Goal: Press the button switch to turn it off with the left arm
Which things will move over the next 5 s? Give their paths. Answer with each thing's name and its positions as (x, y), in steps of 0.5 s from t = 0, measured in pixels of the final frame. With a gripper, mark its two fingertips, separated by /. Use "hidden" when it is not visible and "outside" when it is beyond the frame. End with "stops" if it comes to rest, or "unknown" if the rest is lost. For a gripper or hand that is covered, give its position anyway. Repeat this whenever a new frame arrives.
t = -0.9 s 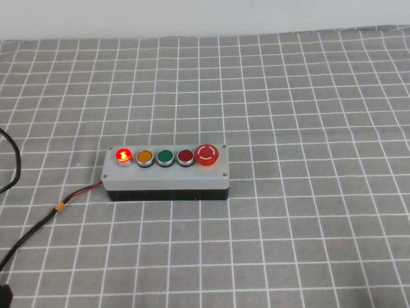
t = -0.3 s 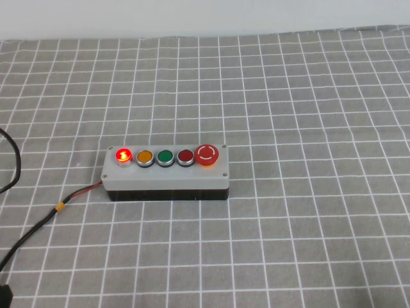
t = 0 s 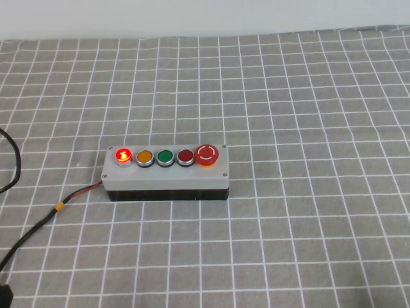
robot's left gripper: (6, 298)/(6, 298) (2, 296)/(2, 296) outside outside (22, 209)/(22, 209) (87, 139)/(87, 139) (119, 158)/(119, 158) (120, 157)/(120, 157) (119, 160)/(119, 160) (72, 131)/(72, 131) outside

